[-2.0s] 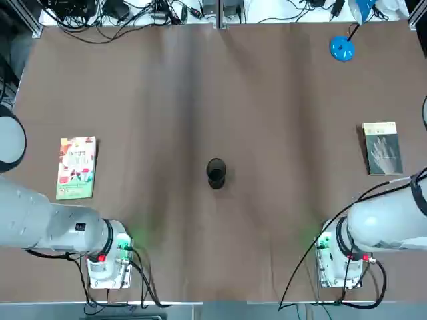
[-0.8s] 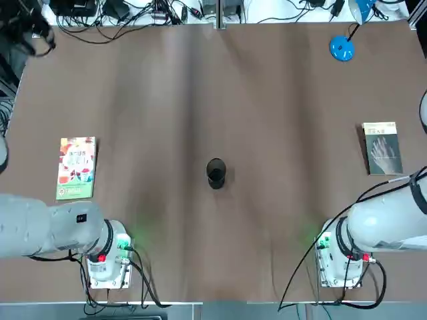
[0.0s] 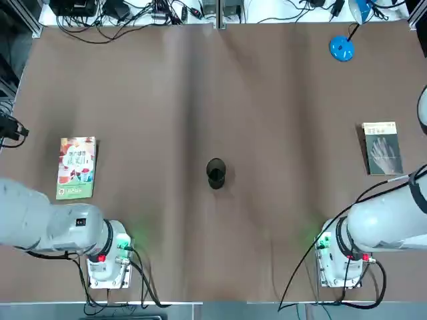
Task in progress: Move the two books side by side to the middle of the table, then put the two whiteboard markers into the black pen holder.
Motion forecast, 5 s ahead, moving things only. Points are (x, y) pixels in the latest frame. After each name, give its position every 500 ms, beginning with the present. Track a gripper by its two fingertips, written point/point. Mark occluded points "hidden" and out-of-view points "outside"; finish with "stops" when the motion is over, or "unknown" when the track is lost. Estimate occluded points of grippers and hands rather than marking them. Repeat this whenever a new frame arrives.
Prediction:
colorful green and pink book: (77, 168) (77, 168) (77, 168) (77, 168) (77, 167) (77, 167) (80, 138) (90, 106) (124, 83) (158, 64) (184, 62)
left gripper: (27, 131)/(25, 135) (42, 137)/(40, 141) (56, 143)/(54, 147) (61, 145)/(60, 149) (64, 145)/(63, 149) (67, 146)/(66, 149) (68, 116)/(67, 120) (76, 82)/(75, 85) (112, 59)/(111, 63) (146, 40)/(145, 44) (172, 39)/(171, 42)
right gripper: outside outside outside outside outside (398, 108)/(399, 111) (395, 113)/(396, 117) (391, 119)/(392, 123) (388, 123)/(390, 127) (386, 127)/(387, 130) (386, 126)/(388, 130)

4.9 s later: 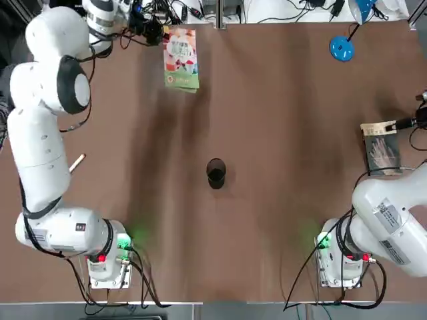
colorful green and pink book: (181, 59) (197, 73) (199, 80) (201, 86) (203, 92) (206, 96) stops
dark book with hand picture: (382, 149) (383, 149) (356, 128) (328, 107) (300, 87) (272, 74) (262, 83) (253, 90) (246, 96) (244, 97) (243, 98)
left gripper: (169, 36)/(167, 39) (186, 51)/(185, 55) (189, 58)/(187, 62) (191, 66)/(190, 69) (194, 72)/(193, 75) (197, 73)/(195, 78) (190, 64)/(184, 72) (169, 57)/(159, 64) (143, 37)/(131, 44) outside outside
right gripper: (386, 127)/(387, 130) (389, 125)/(390, 129) (362, 104)/(363, 107) (334, 82)/(336, 85) (306, 61)/(307, 65) (279, 50)/(280, 53) (269, 59)/(271, 62) (262, 68)/(262, 70) (255, 74)/(256, 76) (253, 72)/(255, 78) (256, 63)/(258, 74)

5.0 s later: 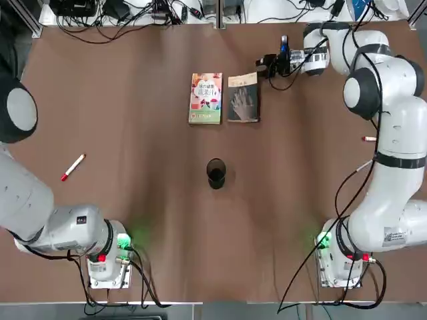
white marker with red cap: (73, 167) (73, 167) (73, 167) (73, 167) (73, 167) (73, 167) (73, 167) (73, 167) (72, 162) (73, 137) (86, 112)
blue desk lamp: (352, 29) (352, 29) (356, 29) (363, 31) stops
left gripper: outside outside (71, 28)/(67, 31) (62, 97)/(59, 99) (64, 131)/(61, 132) (63, 158)/(57, 160) (71, 170)/(67, 171) (71, 173)/(67, 171) (69, 167)/(66, 165) (71, 141)/(68, 140) (85, 116)/(82, 114)
right gripper: (256, 63)/(258, 74) (282, 61)/(285, 67) (318, 60)/(326, 62) (338, 78)/(347, 81) (336, 88)/(347, 95) (355, 87)/(370, 99) (365, 97)/(381, 113) (371, 109)/(386, 129) (377, 122)/(390, 142) (378, 130)/(389, 148) (379, 134)/(388, 148)

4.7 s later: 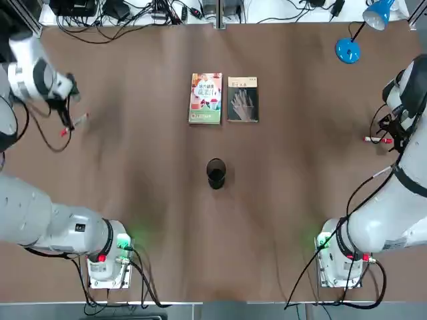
white marker with red cap: (74, 125) (94, 104) (116, 89) (143, 103) (167, 120) (188, 140) (209, 159) hidden hidden hidden (215, 173)
white marker with red cap: (378, 140) (378, 143) (377, 144) (372, 138) (362, 132) (350, 125) (337, 118) (318, 104) (296, 89) (283, 78) (283, 73)
left gripper: (73, 129)/(69, 127) (93, 108)/(91, 105) (115, 93)/(113, 90) (143, 106)/(141, 102) (166, 124)/(164, 119) (187, 144)/(185, 139) (207, 165)/(205, 159) (210, 173)/(209, 163) (209, 178)/(208, 163) (209, 177)/(208, 158) (209, 168)/(208, 144)
right gripper: (378, 132)/(389, 150) (380, 136)/(387, 147) (381, 138)/(385, 144) (375, 132)/(379, 137) (365, 126)/(369, 130) (352, 119)/(356, 123) (339, 111)/(343, 116) (319, 97)/(323, 101) (297, 80)/(301, 84) (283, 69)/(288, 71) (283, 63)/(288, 66)

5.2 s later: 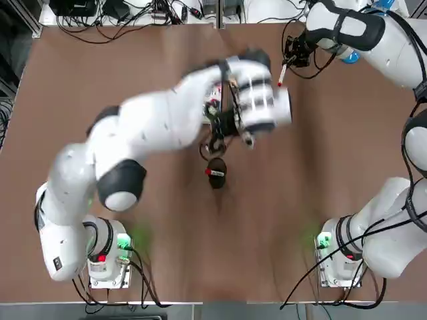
white marker with red cap: (283, 73) (283, 66) (271, 62) (259, 73) (248, 88) (238, 104) (228, 124) (219, 144) (215, 156) (212, 166) (212, 166)
left gripper: (209, 145)/(204, 115) (191, 119)/(173, 85) (154, 73)/(143, 73) outside outside outside outside outside outside outside outside
right gripper: (283, 63)/(288, 65) (282, 55)/(287, 57) (269, 49)/(274, 51) (256, 62)/(261, 64) (244, 79)/(248, 82) (233, 97)/(237, 100) (225, 118)/(228, 121) (216, 137)/(219, 142) (214, 140)/(217, 152) (213, 141)/(217, 160) (219, 120)/(222, 142)

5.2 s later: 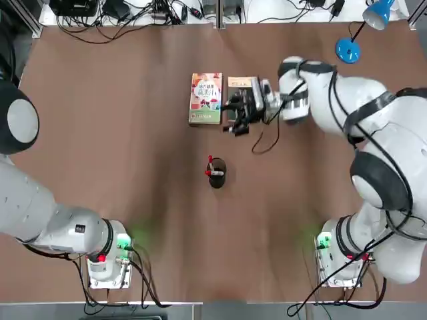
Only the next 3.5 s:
right gripper: (222, 108)/(223, 130) (248, 69)/(254, 85) (286, 52)/(295, 60) (325, 35)/(336, 35) (346, 21)/(364, 17) (332, 15)/(360, 17) (340, 1)/(358, 6) (342, 3)/(360, 10)

